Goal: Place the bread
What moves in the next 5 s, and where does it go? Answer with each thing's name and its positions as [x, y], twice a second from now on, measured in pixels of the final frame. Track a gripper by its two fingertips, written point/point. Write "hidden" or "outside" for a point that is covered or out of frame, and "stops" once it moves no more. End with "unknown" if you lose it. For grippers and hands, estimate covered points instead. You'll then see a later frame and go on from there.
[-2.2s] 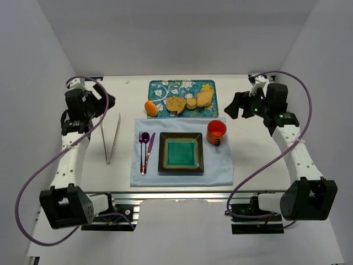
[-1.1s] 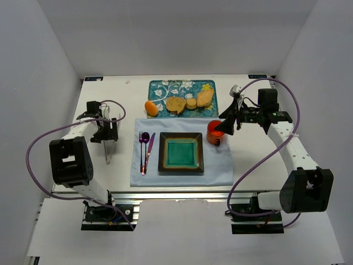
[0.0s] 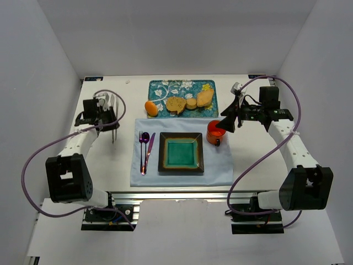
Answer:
metal tongs: [113, 118] [152, 103] [176, 111] [175, 112] [173, 114] [172, 115] [172, 112] [169, 127] [169, 151] [171, 160] [171, 158]
speckled bread slice: [176, 105] [176, 105] [176, 105] [176, 105] hidden hidden [177, 100] [184, 115] [189, 142] [190, 154] [189, 157]
robot's left gripper: [114, 126]/[119, 125] [148, 106]/[155, 105] [170, 114]/[178, 116] [171, 116]/[179, 119] [170, 117]/[178, 120] [169, 120]/[172, 122] [170, 118]/[172, 120] [167, 126]/[170, 128] [164, 157]/[166, 158] [165, 167]/[169, 171] [167, 158]/[171, 162]
robot's right gripper: [215, 125]/[220, 114] [218, 124]/[223, 113] [220, 126]/[226, 115] stops

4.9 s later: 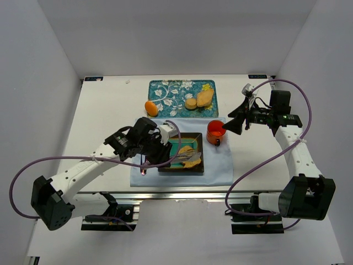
metal tongs: [172, 161] [170, 133] [169, 113] [172, 113] [175, 113] [176, 112] [176, 112] [174, 113] [168, 123] [159, 140] [154, 151]
small round bread: [191, 103] [191, 103] [191, 103] [191, 103] [191, 101] [191, 100] [191, 99] [190, 101] [186, 111] [179, 128] [175, 139]
robot's left gripper: [166, 161]/[171, 165] [162, 132]/[167, 135] [166, 117]/[171, 119] [167, 116]/[173, 118] [169, 116]/[175, 118] [169, 116]/[176, 118] [170, 115]/[177, 117] [173, 115]/[175, 116] [165, 114]/[168, 115] [153, 149]/[156, 150] [149, 157]/[156, 158]

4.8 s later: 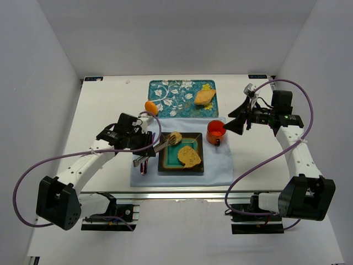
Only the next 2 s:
metal tongs: [154, 150] [153, 152] [137, 145] [121, 137] [111, 133]
robot's left gripper: [151, 154]/[155, 155] [148, 156]/[156, 157] [146, 146]/[152, 147] [107, 130]/[112, 129] [105, 138]/[117, 136]

